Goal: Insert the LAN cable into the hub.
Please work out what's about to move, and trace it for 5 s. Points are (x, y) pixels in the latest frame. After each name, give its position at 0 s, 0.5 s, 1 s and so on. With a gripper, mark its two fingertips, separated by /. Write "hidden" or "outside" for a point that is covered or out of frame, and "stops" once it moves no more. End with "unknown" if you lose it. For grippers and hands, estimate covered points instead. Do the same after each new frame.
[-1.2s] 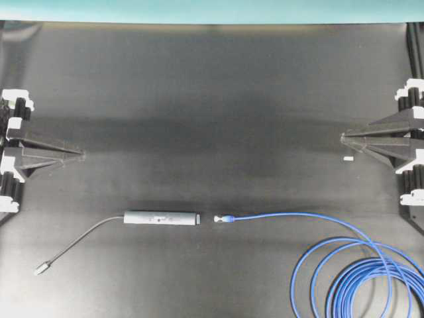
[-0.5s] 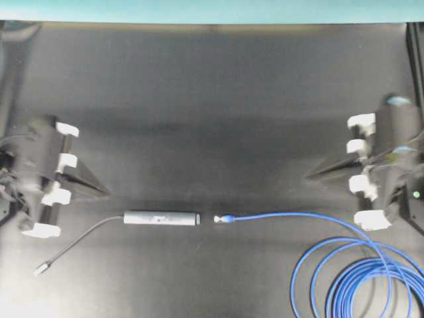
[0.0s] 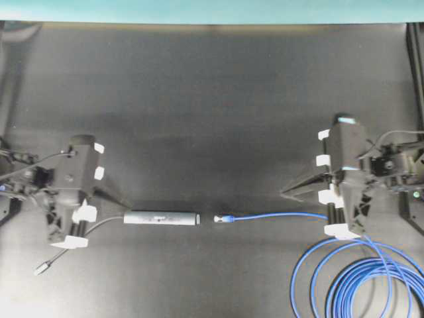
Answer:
silver USB hub: (160, 218) (160, 218) (160, 218) (160, 218) (161, 218) (160, 212) (155, 204) (152, 203) (151, 203) (151, 203) (163, 201)
robot's left gripper: (140, 200)/(138, 213) (143, 190)/(136, 225) (155, 189)/(151, 222) (166, 200)/(162, 232) (168, 208)/(166, 225) (181, 203)/(180, 218) (169, 192)/(169, 209) (170, 194)/(169, 210) (170, 193)/(170, 210) (169, 193)/(169, 209) (178, 194)/(176, 210)
robot's right gripper: (279, 194)/(279, 188) (272, 193)/(272, 187) (272, 193)/(271, 186) (273, 193)/(272, 187) (276, 193)/(276, 187) (281, 197)/(280, 187) (258, 222)/(258, 186) (232, 227)/(232, 194) (227, 233)/(226, 200) (231, 224)/(231, 214) (225, 222)/(225, 210)

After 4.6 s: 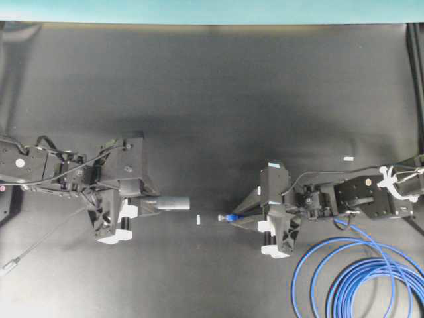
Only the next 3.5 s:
silver USB hub: (151, 203) (166, 200) (173, 200) (176, 202) (180, 204) hidden hidden (183, 209)
blue LAN cable plug: (229, 217) (224, 214) (222, 211) (222, 207) (224, 209) hidden hidden (223, 214)
robot's left gripper: (168, 193)/(168, 210) (181, 193)/(180, 210) (191, 192)/(189, 210) (193, 195)/(191, 212) (201, 196)/(198, 213) (211, 198)/(207, 215) (215, 202)/(211, 219) (196, 208)/(192, 224)
robot's right gripper: (231, 224)/(231, 214) (225, 221)/(225, 209) (223, 215)/(223, 204) (222, 214)/(222, 202) (224, 215)/(224, 204) (223, 216)/(223, 205) (221, 216)/(221, 205) (223, 220)/(223, 209)

